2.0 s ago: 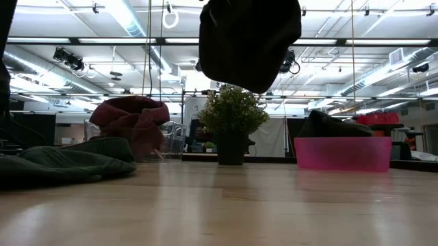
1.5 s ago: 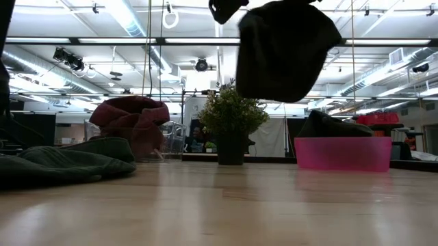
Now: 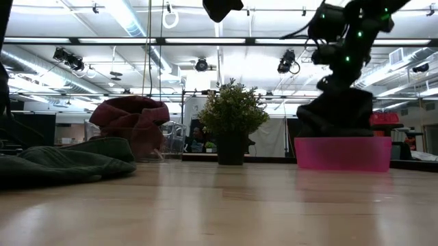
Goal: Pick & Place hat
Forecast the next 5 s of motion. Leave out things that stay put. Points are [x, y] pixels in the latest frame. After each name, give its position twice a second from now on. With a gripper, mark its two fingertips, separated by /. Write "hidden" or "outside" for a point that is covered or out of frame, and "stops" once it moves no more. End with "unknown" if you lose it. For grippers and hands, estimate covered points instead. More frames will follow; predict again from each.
dark green cap: [336, 120] [345, 131] [351, 139] stops
pink plastic bin: [343, 154] [345, 154] [351, 154] stops
robot's left gripper: outside/[240, 4] outside/[241, 6] outside/[245, 5] outside/[245, 5] [226, 2]/[231, 11] [228, 9]/[234, 15] [174, 96]/[173, 96] [131, 123]/[123, 124] [134, 127]/[120, 124] [120, 147]/[105, 148] [107, 166]/[90, 165]
robot's right gripper: [335, 94]/[335, 93] [343, 124]/[343, 123] [345, 145]/[345, 144] [345, 148]/[348, 146] [330, 122]/[342, 116] [318, 86]/[326, 90] [311, 75]/[315, 83] [304, 78]/[308, 90] [304, 78]/[307, 89] [303, 76]/[306, 88] [300, 71]/[303, 84]

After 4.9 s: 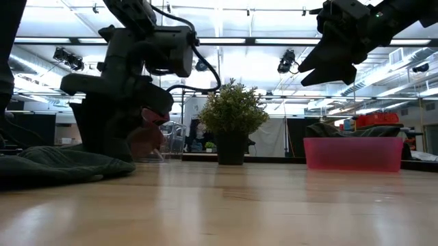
dark green cap: [66, 164] [72, 156] [196, 77] [208, 65] [220, 53] [227, 57] [247, 79] [298, 64] [324, 52] [348, 72] [347, 102]
robot's left gripper: [110, 166]/[90, 165] [114, 139]/[112, 139] [200, 45]/[200, 45] [214, 21]/[214, 21] [221, 17]/[221, 17] [225, 14]/[225, 14] [224, 3]/outside [215, 2]/outside [213, 4]/outside [208, 5]/outside [207, 1]/outside
robot's right gripper: [300, 71]/[303, 84] [300, 71]/[303, 84] [301, 65]/[303, 81] [287, 33]/[286, 55] [271, 26]/[268, 56] [264, 36]/[264, 39] [273, 64]/[273, 65] [303, 26]/[303, 26] [325, 12]/[326, 12] [340, 37]/[340, 37] [340, 70]/[341, 70]

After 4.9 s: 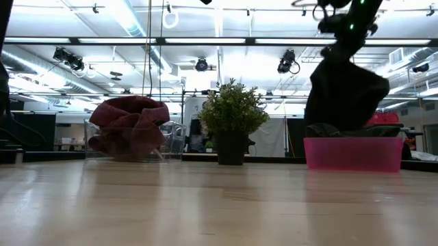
dark green cap: [345, 100] [354, 113] [354, 121] [350, 124] [351, 125] [353, 127] stops
robot's left gripper: [207, 1]/outside [204, 2]/outside [204, 1]/outside outside outside outside outside outside [200, 3]/[199, 2] [212, 66]/[212, 66] [193, 69]/[193, 69]
robot's right gripper: [339, 62]/[340, 62] [344, 87]/[345, 87] [337, 102]/[337, 101] [331, 110]/[332, 109] [343, 141]/[344, 140] [338, 143]/[346, 141] [336, 123]/[350, 117] [334, 114]/[346, 111] [346, 81]/[354, 85] [358, 88]/[357, 90] [357, 85]/[356, 86]

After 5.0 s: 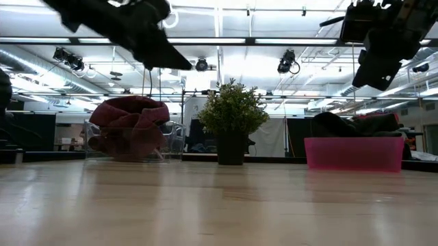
robot's left gripper: [193, 69]/[193, 69] [157, 45]/[157, 44] [139, 41]/[139, 41] [129, 44]/[129, 44] [124, 33]/[124, 33] [116, 33]/[116, 33] [115, 34]/[115, 34] [114, 31]/[114, 31] [111, 61]/[111, 61] stops
robot's right gripper: [357, 85]/[356, 86] [351, 85]/[351, 86] [350, 85]/[349, 86] [350, 85]/[350, 86] [354, 89]/[354, 90] [354, 89]/[354, 89] [351, 86]/[351, 87] [343, 78]/[343, 79] [342, 79]/[342, 80] [347, 81]/[347, 82] [351, 30]/[351, 30]

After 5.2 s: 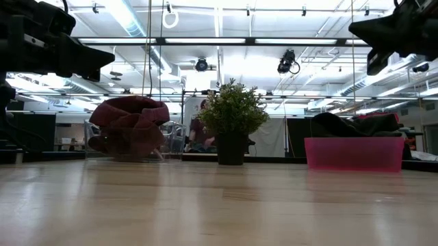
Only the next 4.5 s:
robot's right gripper: [350, 28]/[350, 28] [355, 36]/[355, 36] [350, 46]/[350, 46] [351, 61]/[351, 61] stops

